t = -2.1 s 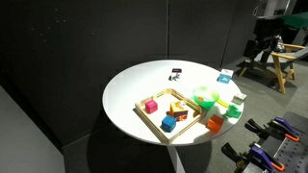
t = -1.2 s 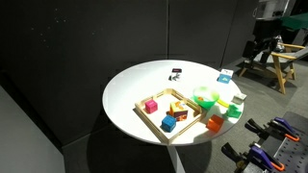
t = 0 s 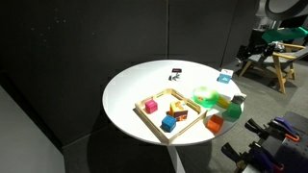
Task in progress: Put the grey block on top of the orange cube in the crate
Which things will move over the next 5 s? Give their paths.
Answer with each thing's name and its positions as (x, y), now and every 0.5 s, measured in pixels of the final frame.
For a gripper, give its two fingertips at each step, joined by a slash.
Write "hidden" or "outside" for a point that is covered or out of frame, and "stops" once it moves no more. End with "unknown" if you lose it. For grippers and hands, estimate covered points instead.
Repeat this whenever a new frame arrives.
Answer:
gripper: (259, 65)/(242, 67) (249, 66)/(232, 68) (243, 70)/(227, 72) (241, 72)/(226, 75) (241, 72)/(226, 74) (243, 74)/(227, 77) (245, 77)/(231, 80) (246, 82)/(233, 86) (249, 86)/(236, 90) (251, 89)/(239, 93) (251, 91)/(238, 94)

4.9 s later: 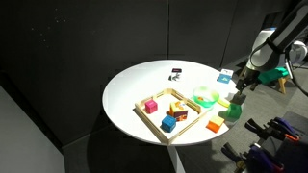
grey block: (239, 99) (239, 99) (239, 99) (239, 99) (239, 99) (239, 99) (240, 97) (242, 91) (239, 85) (234, 82) (229, 83)
gripper: (251, 90)/(239, 94) (248, 91)/(236, 95) (246, 91)/(235, 96) (246, 92)/(236, 97) (245, 94)/(236, 99) (242, 96)/(236, 99) (244, 94)/(238, 97) (245, 88)/(239, 91) (243, 81)/(237, 84) (237, 79)/(231, 82) (232, 79)/(227, 83)

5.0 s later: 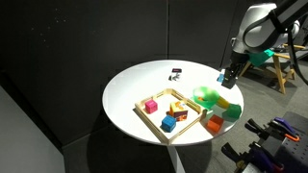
grey block: (229, 83) (223, 83) (219, 83) (218, 83) (218, 83) (213, 82) (206, 83) (200, 85) (196, 89) (192, 91) (190, 93)
gripper: (232, 79)/(227, 83) (226, 80)/(221, 83) (222, 78)/(217, 82) (222, 78)/(216, 82) (222, 78)/(216, 82) (217, 77)/(212, 81) (209, 77)/(205, 82) (202, 80)/(199, 86) (197, 83)/(195, 89) (193, 86)/(192, 93) (192, 89)/(191, 96)

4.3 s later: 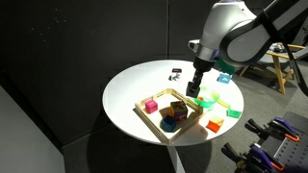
grey block: (193, 91) (191, 93) (188, 94) (186, 96) (185, 99) (185, 101) stops
gripper: (194, 85)/(192, 92) (193, 89)/(192, 95) (190, 89)/(188, 96) (187, 91)/(185, 97) (185, 94)/(184, 100) (186, 95)/(184, 102) (187, 92)/(184, 103) (188, 91)/(183, 101) (193, 86)/(183, 94) (200, 80)/(188, 87) (212, 77)/(200, 83)

